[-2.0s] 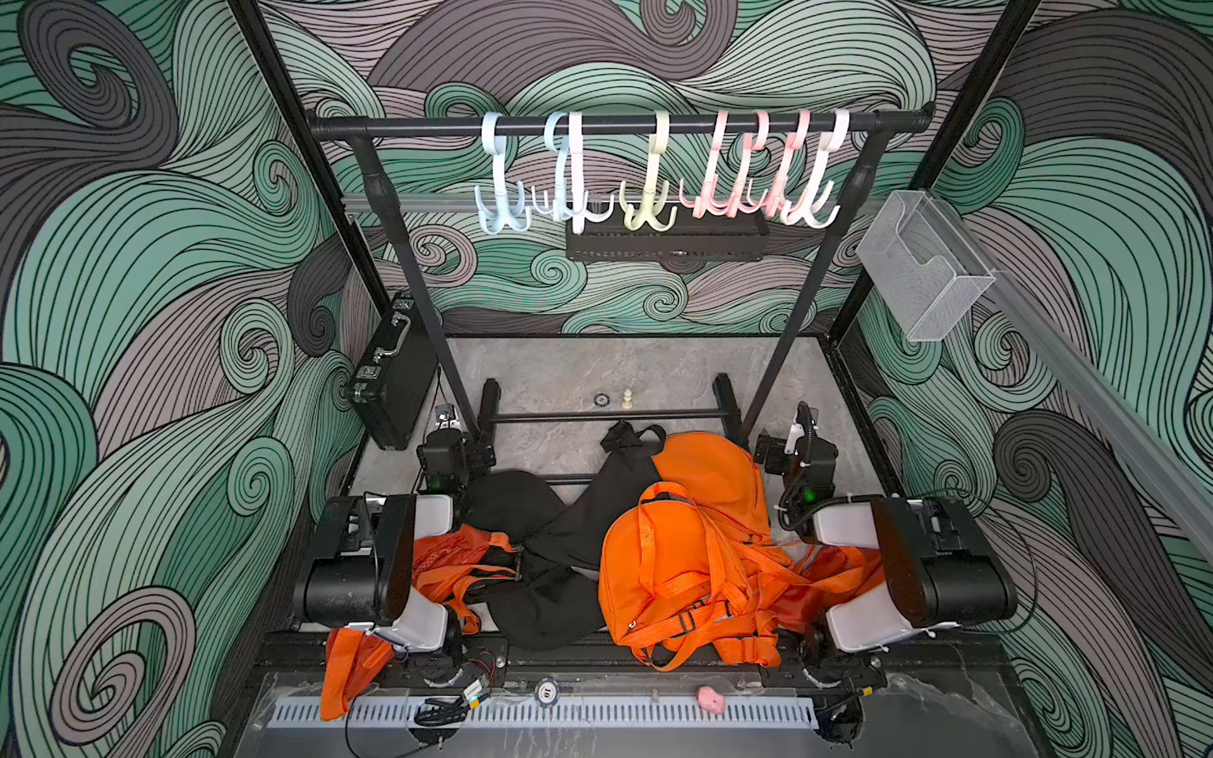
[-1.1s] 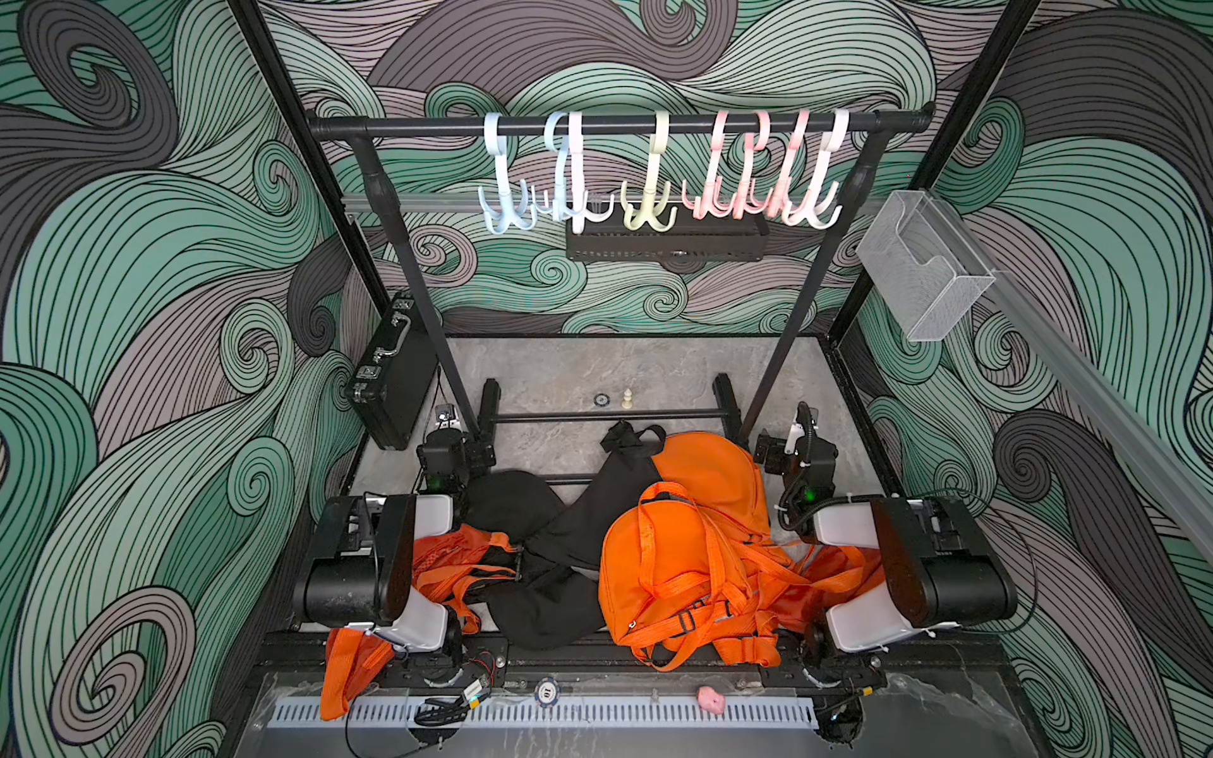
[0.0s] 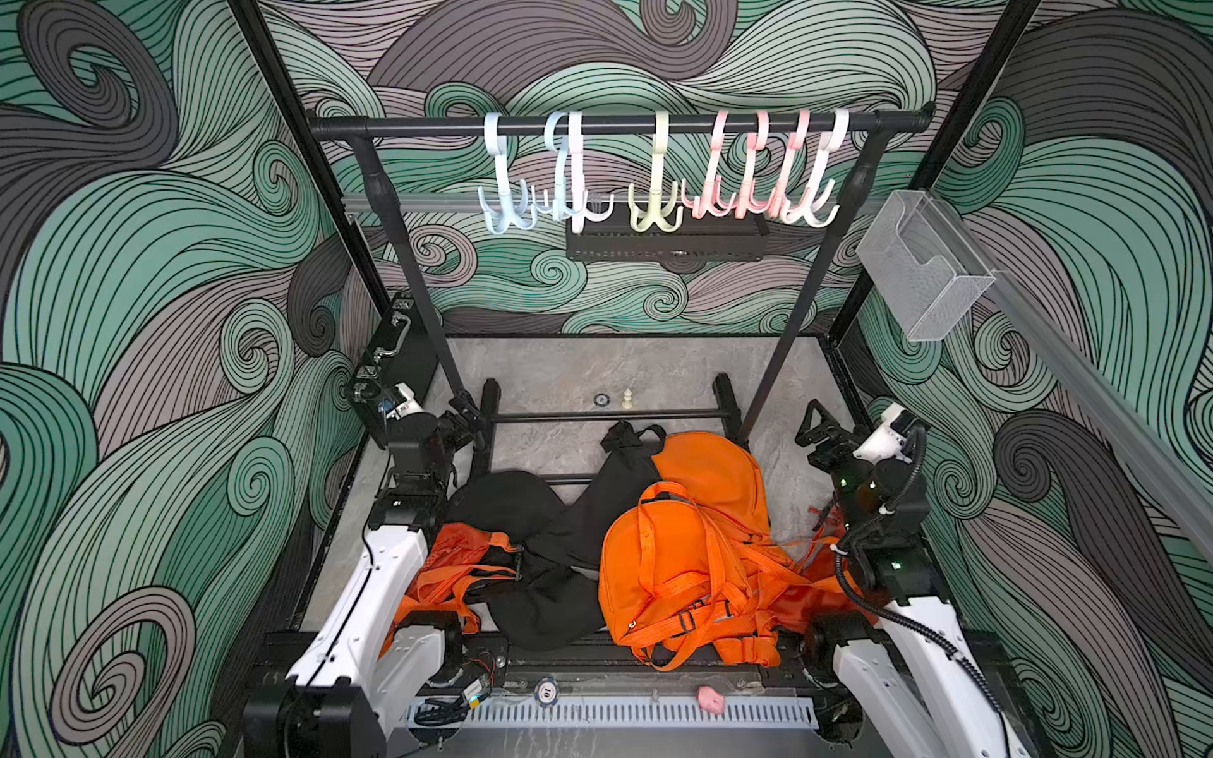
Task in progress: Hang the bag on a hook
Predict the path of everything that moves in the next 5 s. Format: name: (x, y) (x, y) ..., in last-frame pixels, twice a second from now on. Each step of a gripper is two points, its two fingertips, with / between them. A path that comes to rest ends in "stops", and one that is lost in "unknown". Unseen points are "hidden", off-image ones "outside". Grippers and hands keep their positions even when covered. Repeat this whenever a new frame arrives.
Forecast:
orange sling bag: (656, 559) (656, 559) (656, 559) (659, 550) (669, 527) (674, 515) (678, 494) (692, 456) (780, 390) (779, 371) (782, 363)
left gripper: (451, 402)/(468, 394) (504, 400)/(529, 392) (536, 427)/(554, 426) (564, 449)/(582, 450) (634, 497)/(645, 503) (657, 495)/(668, 501) (654, 435)/(660, 440) (673, 348)/(678, 354) (726, 285)/(731, 291) (758, 256)/(764, 262) (762, 252)/(768, 258)
right gripper: (798, 436)/(813, 402) (696, 483)/(709, 506) (696, 526)/(705, 545) (697, 510)/(702, 517) (699, 467)/(705, 472) (706, 448)/(712, 453) (733, 416)/(739, 421) (777, 354)/(783, 360) (838, 264)/(842, 269) (865, 205)/(868, 210) (854, 189)/(858, 195)

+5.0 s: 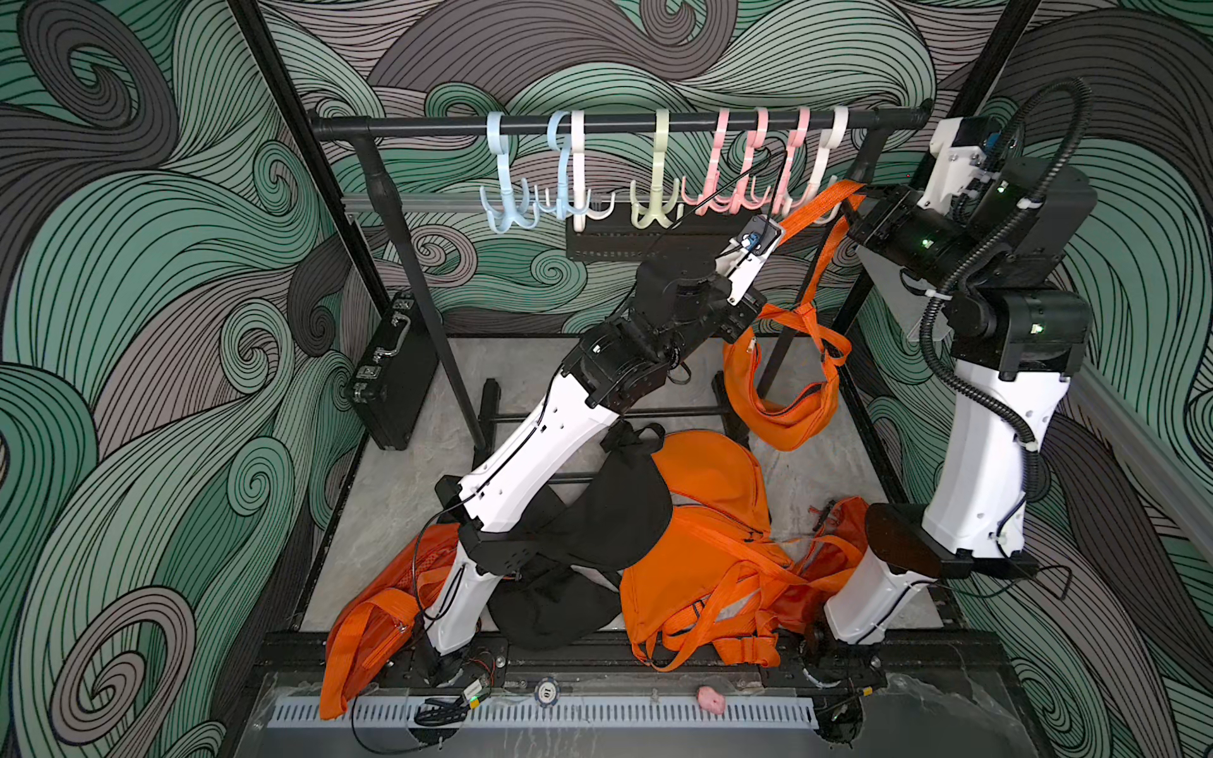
orange sling bag: (785, 362) (756, 371) (770, 381) (768, 388) (746, 398) (728, 413) (728, 413) (720, 413) (719, 407) (723, 398) (727, 390)
orange sling bag with black back: (711, 485) (711, 485) (711, 485) (711, 485) (711, 485) (711, 485) (711, 485) (707, 481) (685, 477) (655, 473) (624, 469)
white multi-prong hook: (819, 171) (817, 169) (832, 169) (835, 168) (828, 164) (815, 163) (808, 163) (806, 163) (801, 163) (795, 164) (789, 165)
left gripper: (762, 252)/(768, 258) (760, 260)/(766, 265) (768, 301)/(779, 311) (733, 363)/(747, 374) (656, 425)/(668, 436) (609, 461)/(621, 471) (606, 458)/(619, 469) (603, 458)/(617, 469) (601, 464)/(615, 475) (598, 472)/(613, 484) (596, 480)/(611, 492)
right gripper: (853, 189)/(857, 195) (815, 222)/(819, 227) (832, 254)/(836, 262) (847, 272)/(850, 287) (834, 360)/(834, 386) (760, 480)/(765, 496) (733, 494)/(742, 508) (723, 491)/(730, 499) (704, 473)/(709, 479) (678, 452)/(681, 459) (651, 431)/(654, 439)

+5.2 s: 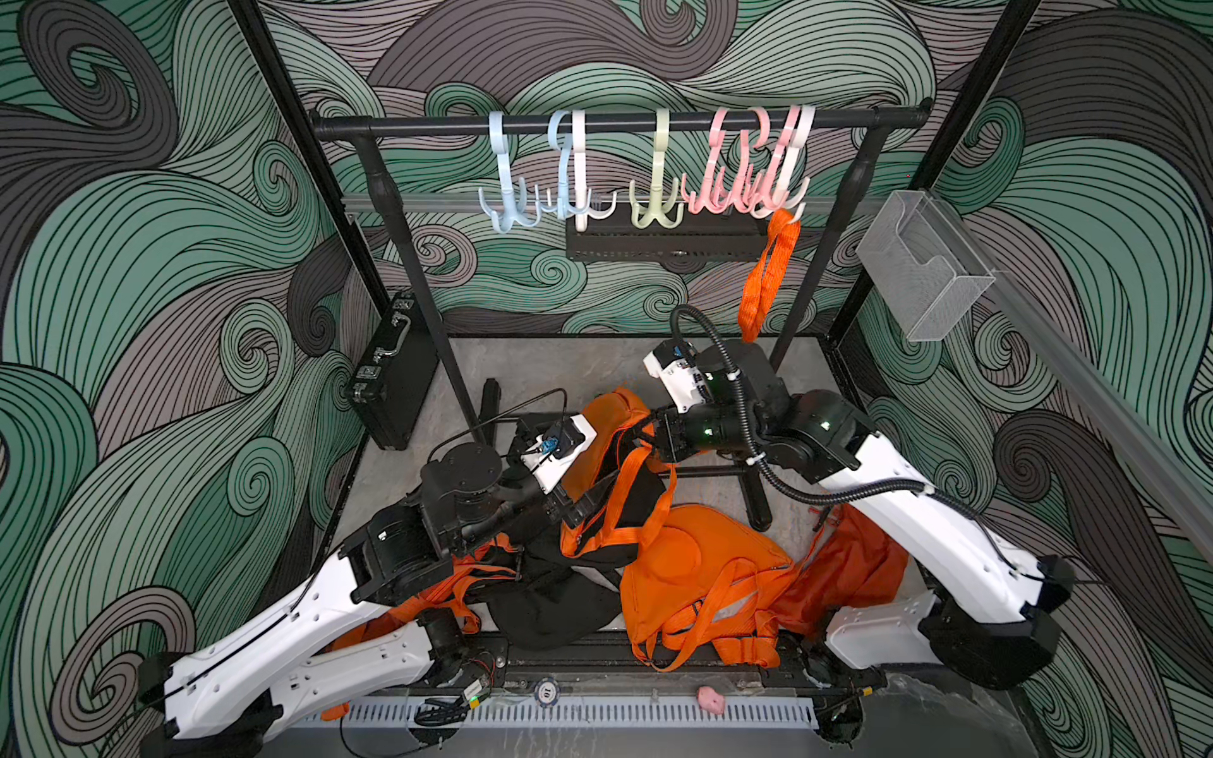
orange sling bag with black back: (614, 468) (617, 479) (604, 490) (591, 479) (578, 467) (569, 460) (578, 464) (618, 478) (650, 465) (665, 457) (669, 455)
left gripper: (595, 483)/(610, 495) (622, 480)/(633, 491) (604, 458)/(611, 464) (591, 427)/(598, 432) (578, 396)/(584, 400) (561, 376)/(567, 379) (555, 388)/(560, 392) (572, 429)/(584, 424) (628, 413)/(649, 407) (692, 389)/(710, 382) (703, 371)/(720, 364)
right gripper: (643, 424)/(644, 432) (636, 430)/(638, 437) (622, 451)/(624, 459) (611, 481)/(615, 490) (601, 511)/(606, 521) (599, 520)/(605, 529) (652, 464)/(656, 471) (708, 380)/(712, 386) (736, 348)/(738, 354) (745, 340)/(747, 346) (747, 343)/(749, 350)

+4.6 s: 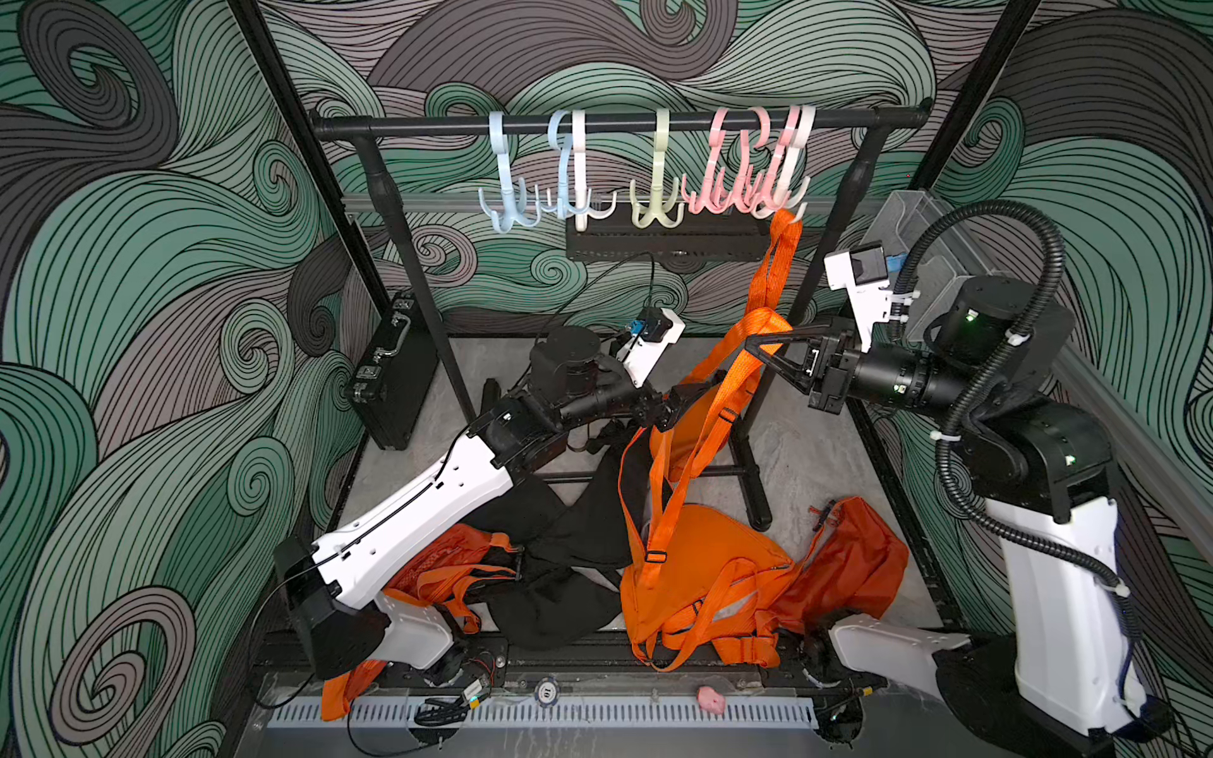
orange sling bag with black back: (667, 457) (669, 455) (672, 452) (673, 452) (678, 454) (683, 423) (693, 385) (702, 373) stops
left gripper: (705, 385)/(722, 377) (702, 367)/(719, 361) (699, 350)/(716, 345) (711, 341)/(725, 342) (738, 347)/(745, 356) (716, 310)/(723, 315) (712, 270)/(718, 276) (721, 255)/(727, 261) (726, 244)/(732, 250) stops
right gripper: (745, 339)/(747, 345) (748, 344)/(750, 351) (751, 349)/(753, 357) (748, 352)/(750, 360) (739, 354)/(741, 361) (764, 327)/(766, 333) (787, 244)/(788, 250) (793, 198)/(795, 203) stops

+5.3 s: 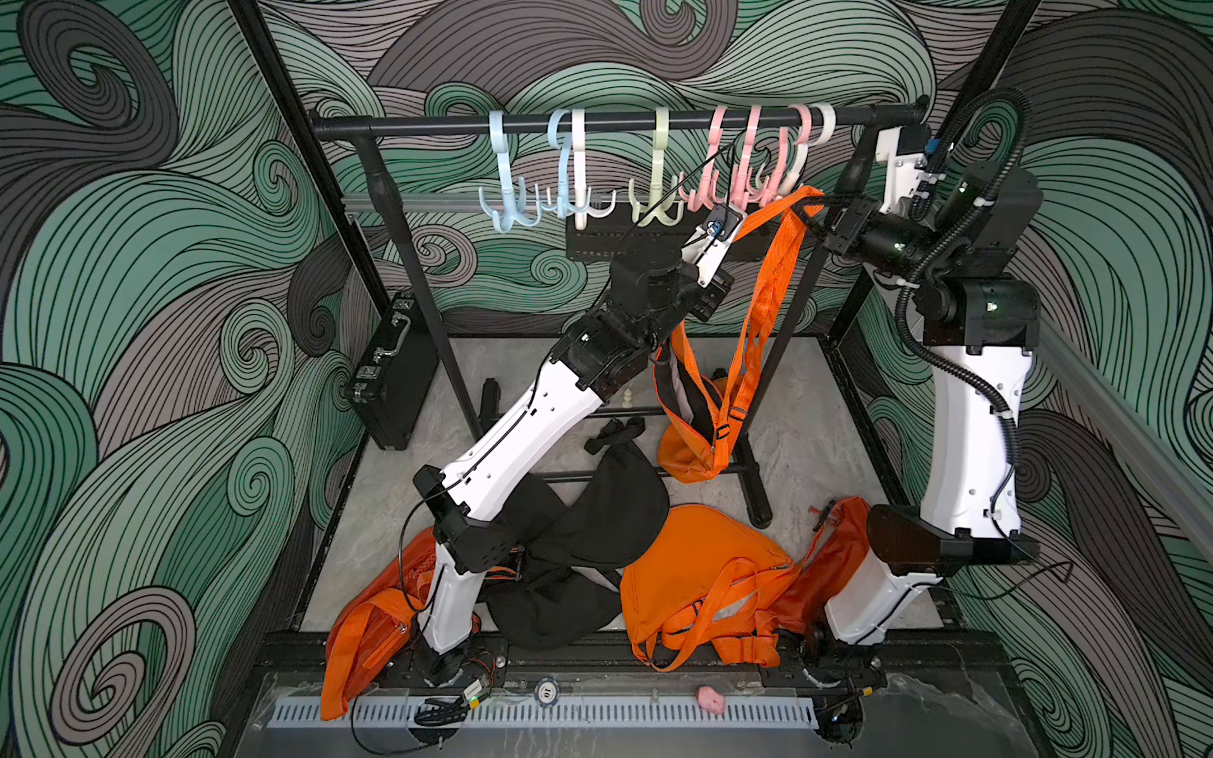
white multi-prong hook: (798, 161) (799, 161) (801, 161) (802, 161) (804, 161) (806, 161) (806, 161) (810, 161) (815, 161) (823, 164) (834, 169)
left gripper: (728, 241)/(734, 246) (722, 233)/(727, 239) (716, 226)/(721, 231) (712, 220)/(718, 226) (721, 223)/(727, 229) (730, 226)/(735, 231) (718, 219)/(723, 225) (716, 225)/(721, 231) (722, 231)/(728, 236) stops
right gripper: (796, 201)/(798, 207) (793, 197)/(795, 203) (791, 194)/(793, 200) (792, 191)/(793, 197) (807, 189)/(809, 195) (823, 188)/(824, 193) (803, 180)/(805, 186) (794, 193)/(796, 198) (797, 199)/(799, 205) (796, 204)/(797, 210) (788, 210)/(790, 216)

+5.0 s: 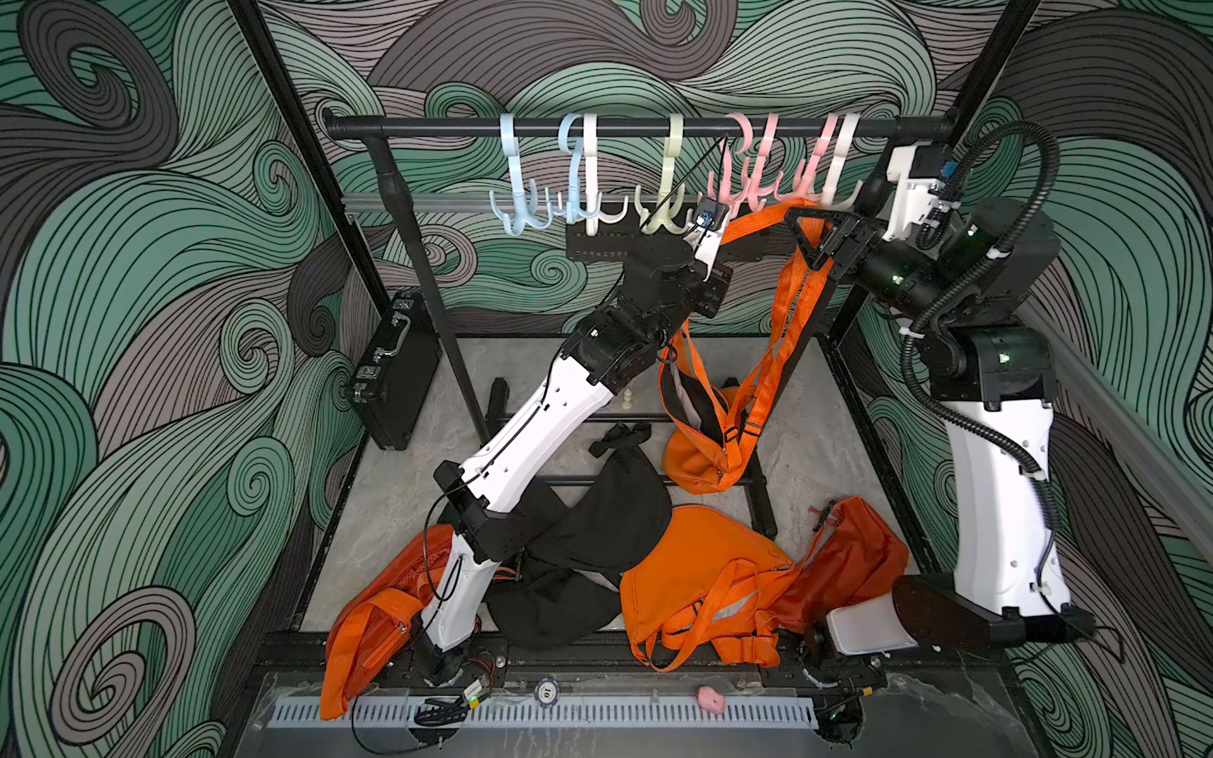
orange sling bag with black back: (716, 383) (716, 383) (716, 384) (698, 396) (623, 436) (619, 436) (618, 436) (618, 436) (617, 430) (614, 417) (625, 424)
left gripper: (724, 235)/(730, 241) (731, 247)/(737, 253) (727, 252)/(738, 258) (725, 255)/(742, 263) (709, 271)/(727, 279) (646, 320)/(664, 321) (595, 344)/(613, 343) (546, 361)/(564, 360) (519, 371)/(536, 367) (521, 370)/(538, 362) (538, 377)/(553, 360)
right gripper: (788, 210)/(790, 216) (787, 206)/(788, 215) (798, 188)/(798, 200) (837, 172)/(828, 188) (784, 290)/(780, 302) (646, 443)/(650, 458) (589, 433)/(596, 447) (554, 383)/(561, 394) (542, 358)/(549, 367) (565, 371)/(570, 379) (606, 394)/(612, 402)

